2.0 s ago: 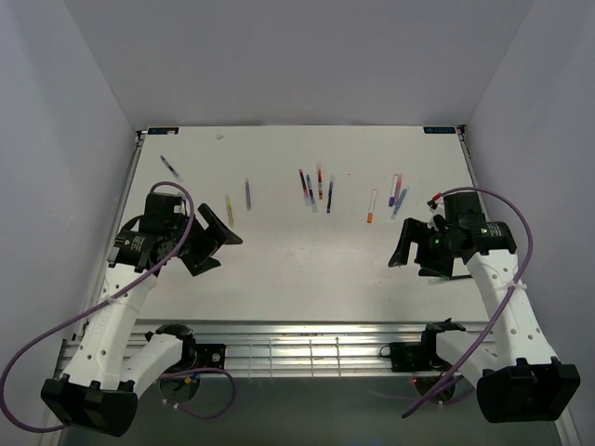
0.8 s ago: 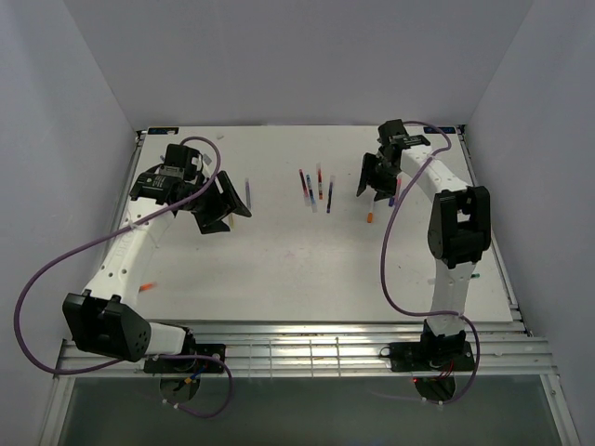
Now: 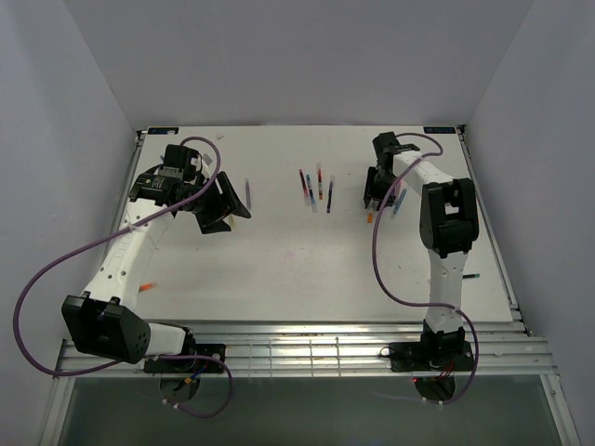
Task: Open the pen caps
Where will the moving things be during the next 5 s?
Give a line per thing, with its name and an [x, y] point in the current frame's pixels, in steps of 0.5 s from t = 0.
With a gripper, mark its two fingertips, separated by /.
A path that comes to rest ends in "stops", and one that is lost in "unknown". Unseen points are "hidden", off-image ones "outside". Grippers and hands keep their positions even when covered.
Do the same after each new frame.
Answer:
white marker: [372, 204] [363, 203] [322, 192] [304, 193] [303, 194] [301, 195] [297, 197] [294, 196] [304, 177] [304, 225] [294, 236]
orange marker cap: [370, 217] [362, 218] [323, 209] [305, 212] [303, 213] [301, 214] [297, 217] [292, 218] [273, 245] [268, 274] [280, 281]
robot's left gripper: [231, 227]/[249, 215] [242, 227]/[257, 217] [283, 213]/[293, 205] [298, 215]/[307, 209] [301, 216]/[308, 211] [304, 214]/[304, 214] [301, 218]/[301, 218] [295, 220]/[295, 220] [278, 244]/[278, 244] [272, 275]/[272, 275] [285, 280]/[285, 280]
robot's right gripper: [367, 207]/[377, 209] [364, 208]/[364, 208] [320, 195]/[320, 196] [302, 197]/[303, 197] [299, 197]/[300, 198] [297, 198]/[300, 201] [292, 205]/[293, 206] [290, 201]/[291, 201] [306, 194]/[307, 195] [302, 232]/[303, 232] [293, 243]/[295, 244]

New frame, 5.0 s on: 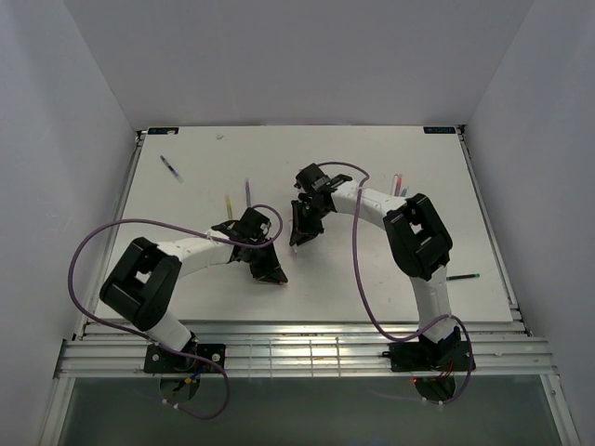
white marker: [293, 236] [293, 240] [293, 247] [298, 243] [309, 237] stops
orange marker cap: [281, 282] [286, 283] [306, 277] [313, 274] stops
dark purple pen: hidden hidden hidden hidden hidden hidden [330, 195] [330, 195] [332, 195] [336, 201] [339, 226]
robot's left gripper: [285, 280]/[285, 280] [285, 283]/[290, 281] [284, 285]/[294, 280] [276, 287]/[287, 282] [275, 289]/[286, 284] [274, 289]/[285, 284] [273, 288]/[284, 284] [273, 284]/[285, 280] [273, 284]/[285, 280] [273, 283]/[285, 279] [288, 246]/[300, 242]
robot's right gripper: [293, 243]/[295, 244] [291, 247]/[293, 247] [291, 254]/[294, 254] [295, 251]/[298, 251] [309, 243]/[314, 243] [306, 240]/[321, 239] [322, 185]/[338, 186] [332, 185]/[344, 187] [331, 189]/[339, 190] [337, 197]/[337, 197] [337, 218]/[337, 218]

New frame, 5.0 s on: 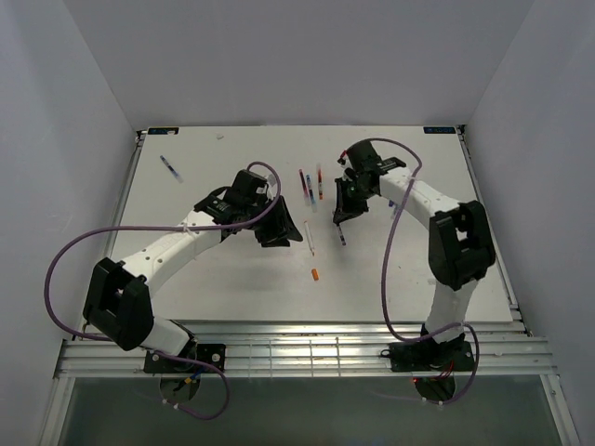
dark purple pen: [339, 228] [323, 256] [313, 268] [308, 268] [318, 269] [331, 259] [325, 244] [319, 237] [317, 236] stops
clear cap of purple pen: hidden [314, 241] [302, 251] [298, 253] [287, 237] [279, 229] [290, 255] [298, 268] [301, 273] stops
robot's left gripper: [289, 244]/[301, 239] [294, 251]/[305, 244] [298, 249]/[305, 243] [301, 247]/[302, 246] [294, 242]/[295, 240] [279, 211]/[280, 209] [295, 259]/[296, 258] [299, 268]/[301, 267] [302, 273]/[304, 272] [301, 276]/[308, 272] [292, 281]/[302, 275]
robot's right gripper: [336, 221]/[336, 221] [314, 263]/[314, 263] [301, 257]/[301, 257] [297, 260]/[301, 259] [298, 254]/[299, 254] [324, 259]/[324, 259] [315, 236]/[315, 236] [315, 231]/[315, 231] [312, 231]/[314, 230] [308, 229]/[314, 228] [311, 170]/[320, 170]

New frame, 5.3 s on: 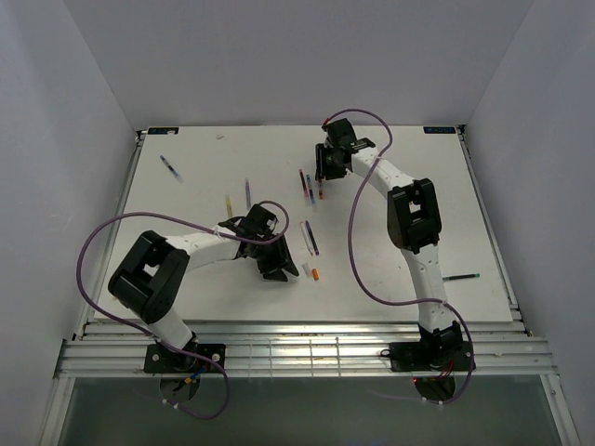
orange-red pen: [320, 182] [320, 182] [320, 183] [322, 207] [325, 235] [325, 239] [318, 242] [315, 242] [314, 246] [340, 260] [327, 247]
clear cap of orange-red pen: hidden hidden hidden hidden [315, 225] [317, 222] [308, 225] [305, 225] [302, 227] [282, 205] [292, 243]
robot's left gripper: [288, 278]/[298, 274] [285, 281]/[295, 276] [284, 276]/[294, 271] [291, 247]/[303, 240] [298, 232]/[309, 222] [305, 229]/[316, 219] [307, 226]/[315, 219] [309, 223]/[310, 222] [306, 226]/[307, 225] [285, 206]/[286, 204] [295, 255]/[297, 253]
robot's right gripper: [317, 178]/[326, 178] [321, 184]/[327, 183] [321, 188]/[322, 188] [334, 210]/[335, 210] [329, 245]/[330, 245] [325, 244]/[326, 244] [319, 246]/[319, 246] [311, 241]/[317, 241] [307, 241]/[307, 241] [333, 250]/[333, 250] [320, 232]/[320, 232]

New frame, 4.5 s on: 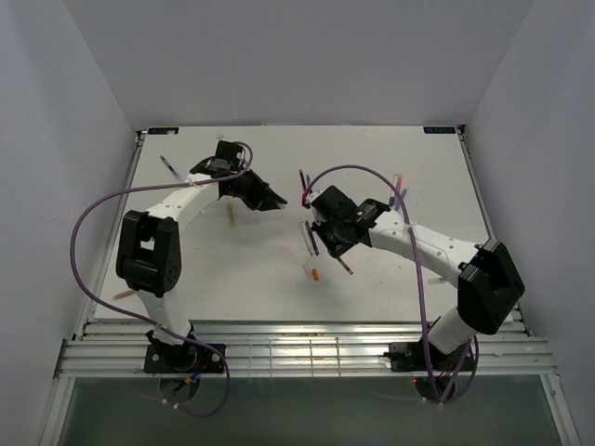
orange-red pen: [340, 260] [327, 247] [321, 241] stops
clear cap of orange-red pen: [282, 204] [292, 243] [297, 267] [300, 274] stops
blue pen: [311, 191] [311, 191] [311, 191] [311, 191] [311, 191] [311, 191] [313, 190] [322, 195] [328, 214] [323, 224] [322, 225]
clear cap of blue pen: hidden hidden hidden hidden [313, 205] [313, 205] [318, 204] [327, 209] [334, 230] [329, 242] hidden
robot's left gripper: [285, 206]/[286, 204] [295, 255]/[297, 253] [300, 262]/[301, 261] [298, 273]/[303, 271] [297, 276]/[305, 272] [292, 279]/[300, 274] [291, 281]/[299, 276] [294, 269]/[302, 263] [308, 247]/[318, 241] [325, 252]/[335, 247] [330, 249]/[332, 248]
robot's right gripper: [333, 250]/[333, 250] [320, 232]/[320, 232] [317, 234]/[317, 234] [313, 232]/[318, 231] [306, 191]/[316, 190] [310, 192]/[318, 191] [313, 194]/[317, 193] [321, 196]/[321, 196] [329, 214]/[329, 214] [320, 228]/[321, 228] [319, 226]/[319, 226]

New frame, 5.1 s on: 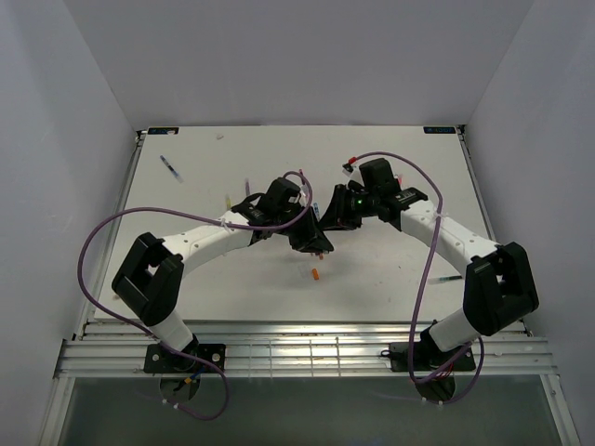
blue pen: [322, 225] [316, 224] [312, 213] [323, 191] [329, 217] [327, 234] [322, 237] stops
dark red pen with clear cap: [304, 187] [304, 187] [304, 187] [304, 187] [304, 187] [304, 187] [304, 187] [304, 187] [301, 188] [299, 191] [297, 202]
robot's left gripper: [330, 249]/[332, 248] [326, 252]/[328, 251] [318, 260]/[320, 259] [296, 279]/[298, 278] [298, 287]/[300, 286] [299, 281]/[304, 279] [294, 278]/[303, 275] [280, 273]/[292, 271] [273, 281]/[285, 278] [283, 268]/[294, 265] [295, 247]/[306, 243]
robot's right gripper: [317, 226]/[320, 227] [312, 232]/[312, 233] [310, 209]/[311, 210] [323, 203]/[324, 204] [328, 224]/[328, 225] [326, 238]/[329, 238] [318, 229]/[326, 229] [299, 187]/[311, 186] [299, 191]/[305, 190] [301, 191]/[301, 190] [296, 206]/[296, 206]

